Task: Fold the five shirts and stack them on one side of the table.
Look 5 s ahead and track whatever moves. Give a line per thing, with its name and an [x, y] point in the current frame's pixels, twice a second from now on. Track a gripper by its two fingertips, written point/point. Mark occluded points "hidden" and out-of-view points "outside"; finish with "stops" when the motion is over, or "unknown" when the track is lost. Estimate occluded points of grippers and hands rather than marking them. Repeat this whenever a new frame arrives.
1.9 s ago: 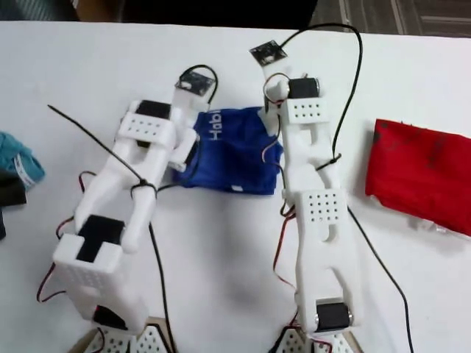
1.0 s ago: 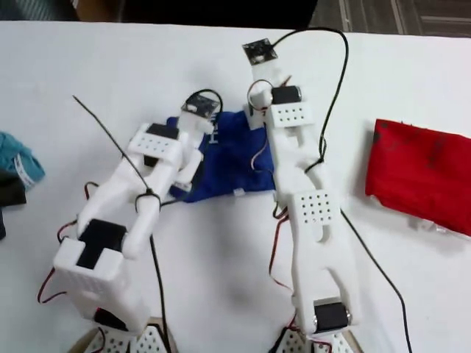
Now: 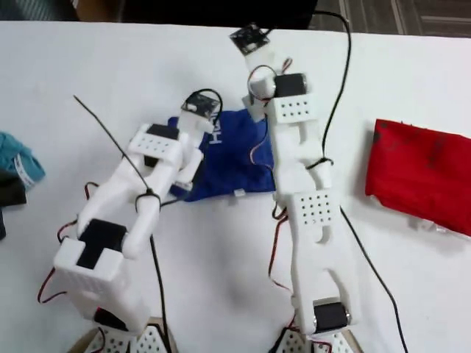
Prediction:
left gripper: [178, 190]/[172, 188] [177, 187]/[171, 185] [177, 185]/[171, 183] [174, 145]/[167, 143] [174, 140]/[168, 139] [176, 136]/[170, 134] [172, 119]/[166, 118] [165, 103]/[158, 102] [151, 103]/[144, 103] [137, 103]/[130, 103] [135, 103]/[127, 103]
right gripper: [263, 120]/[280, 113] [276, 126]/[288, 122] [288, 130]/[296, 128] [289, 125]/[298, 122] [267, 150]/[279, 144] [272, 179]/[284, 174] [281, 179]/[296, 173] [285, 171]/[304, 164] [271, 162]/[290, 157] [257, 153]/[277, 151] [259, 152]/[269, 150]

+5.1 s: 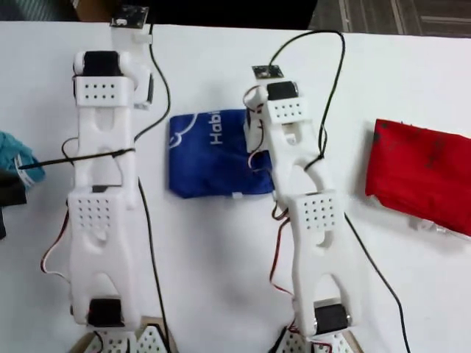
blue shirt with white lettering: [224, 154] [240, 151] [293, 146] [346, 142] [388, 149] [423, 163] [424, 171] [424, 176] stops
left gripper: [135, 103]/[127, 103] [135, 103]/[127, 103] [131, 103]/[123, 103] [127, 104]/[119, 104] [127, 110]/[119, 110] [130, 120]/[122, 120] [125, 111]/[117, 111] [121, 104]/[113, 104] outside outside outside
right gripper: [261, 152]/[268, 150] [279, 142]/[286, 140] [329, 139]/[336, 139] [379, 136]/[386, 137] outside outside outside outside outside [312, 152]/[339, 143] [314, 195]/[340, 185]

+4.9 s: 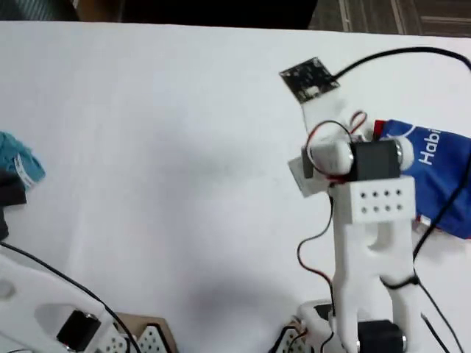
black shirt with white cartoon print: [7, 196] [7, 196] [13, 169] [75, 171] [113, 185] [117, 184] [118, 184] [121, 183] [135, 181] [150, 179] [156, 179]
left gripper: outside outside [21, 136]/[13, 140] [175, 143]/[168, 140] [181, 147]/[155, 137] [87, 159]/[63, 155] [57, 175]/[37, 173] [54, 174]/[47, 173] [75, 166]/[67, 165] [95, 159]/[88, 157] [108, 156]/[98, 152]
right gripper: [310, 193]/[336, 182] [331, 207]/[358, 198] [328, 215]/[355, 206] [330, 218]/[356, 210] [340, 206]/[366, 199] [292, 202]/[316, 190] [257, 190]/[274, 178] [232, 190]/[240, 184] [261, 176]/[269, 171] [290, 162]/[297, 157] [299, 152]/[307, 148]

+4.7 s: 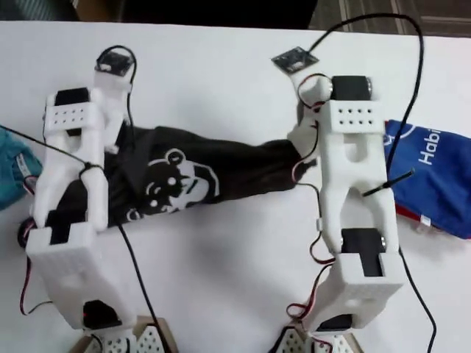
black shirt with white cartoon print: [156, 179] [157, 179] [157, 180] [161, 178] [170, 174] [180, 169] [177, 163] [178, 142] [192, 110] [183, 128] [170, 174]
left gripper: [104, 156]/[96, 154] [111, 155]/[99, 151] [118, 155]/[101, 148] [126, 155]/[109, 148] [137, 158]/[124, 152] [147, 160]/[140, 157] [127, 143]/[119, 141] [105, 110]/[97, 108] [89, 95]/[80, 93] [82, 113]/[73, 111] [83, 177]/[74, 175]
right gripper: [301, 156]/[308, 152] [298, 149]/[306, 145] [295, 143]/[303, 138] [298, 138]/[306, 134] [310, 136]/[317, 131] [322, 134]/[328, 129] [322, 134]/[328, 129] [319, 120]/[327, 117] [333, 97]/[342, 95] [301, 139]/[311, 133] [268, 229]/[282, 219]

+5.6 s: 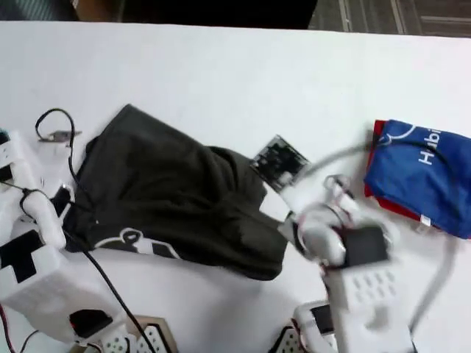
black shirt with white cartoon print: [173, 196] [171, 197] [171, 199] [171, 199] [172, 199] [173, 199] [183, 187] [207, 159] [231, 132] [221, 138] [193, 159]
left gripper: [64, 223]/[57, 221] [67, 222]/[59, 220] [72, 219]/[64, 217] [73, 220]/[66, 218] [73, 220]/[66, 218] [73, 220]/[66, 218] [78, 209]/[71, 207] [92, 182]/[85, 180] [106, 155]/[98, 152] [101, 156]/[89, 152] [85, 165]/[66, 159]
right gripper: [294, 243]/[317, 225] [268, 251]/[287, 238] [269, 252]/[287, 242] [272, 243]/[288, 235] [270, 238]/[280, 232] [271, 220]/[278, 217] [283, 189]/[291, 186] [317, 144]/[326, 140] [351, 98]/[361, 95] [328, 98]/[341, 92] [270, 122]/[290, 114]

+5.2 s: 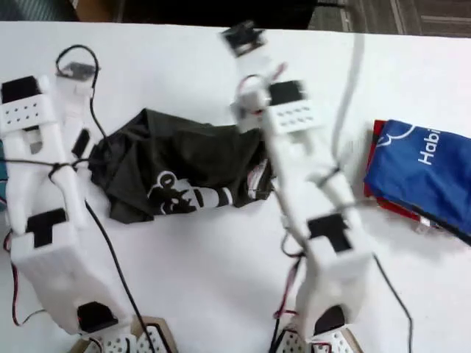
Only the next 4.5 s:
black shirt with white cartoon print: [181, 167] [184, 166] [189, 164] [194, 163] [194, 168] [194, 168] [194, 168] [189, 169] [189, 170] [194, 171]
left gripper: [79, 168]/[57, 162] [95, 167]/[73, 162] [109, 154]/[89, 150] [124, 140]/[105, 138] stops
right gripper: [247, 132]/[269, 122] [215, 140]/[233, 130] [245, 134]/[258, 127] [274, 127]/[283, 124] [278, 179]/[300, 168] [262, 141]/[281, 132] [269, 155]/[277, 152] [268, 197]/[276, 192] [274, 207]/[288, 198] [284, 185]/[307, 169]

